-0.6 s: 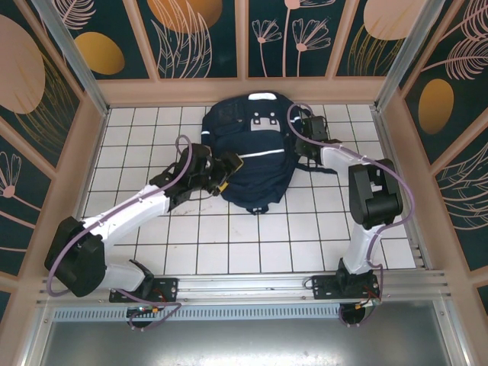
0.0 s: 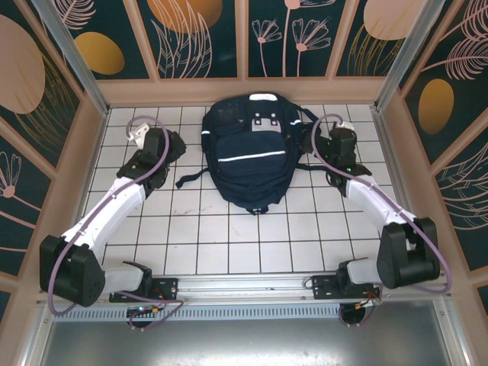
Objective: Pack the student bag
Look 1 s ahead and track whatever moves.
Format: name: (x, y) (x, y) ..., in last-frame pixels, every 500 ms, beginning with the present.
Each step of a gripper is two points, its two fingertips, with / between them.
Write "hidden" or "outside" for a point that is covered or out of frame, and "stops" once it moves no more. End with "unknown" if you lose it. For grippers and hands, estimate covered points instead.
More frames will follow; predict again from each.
robot's left gripper: (149, 156)/(173, 140) (127, 174)/(152, 164) (125, 174)/(151, 166)
robot's right gripper: (313, 138)/(339, 146) (332, 156)/(358, 163) (337, 165)/(362, 172)

